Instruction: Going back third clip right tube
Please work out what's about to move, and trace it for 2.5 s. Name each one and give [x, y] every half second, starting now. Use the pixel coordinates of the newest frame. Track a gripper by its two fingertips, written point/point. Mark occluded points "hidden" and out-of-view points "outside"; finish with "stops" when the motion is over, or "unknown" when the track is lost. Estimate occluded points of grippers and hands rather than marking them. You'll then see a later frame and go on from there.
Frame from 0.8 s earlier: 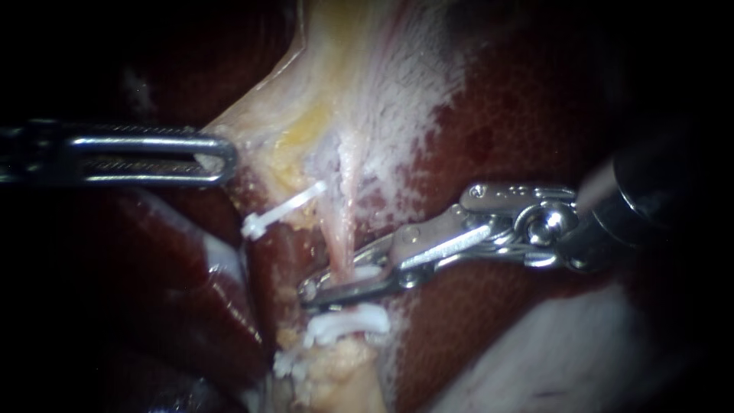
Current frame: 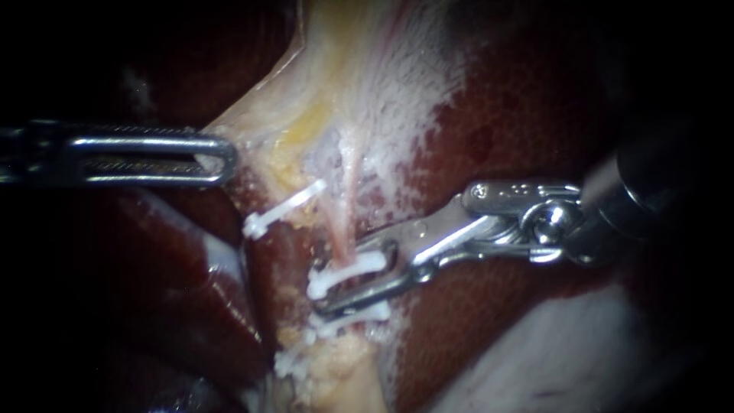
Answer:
gallbladder tissue: [314, 106] [314, 106] [314, 106] [322, 104] [338, 102] [348, 101]
white surgical clip: [346, 273] [344, 268] [347, 267] [354, 264] [364, 261] [368, 259]
left gripper: [236, 165]/[231, 155] [236, 164]/[231, 154] [236, 161]/[231, 150] [249, 155]/[243, 145] [281, 158]/[275, 148] [303, 162]/[298, 153]
right gripper: [315, 264]/[315, 310] [333, 233]/[339, 303] [420, 203]/[427, 280] [446, 197]/[455, 276] [456, 196]/[466, 276] [454, 197]/[464, 278]

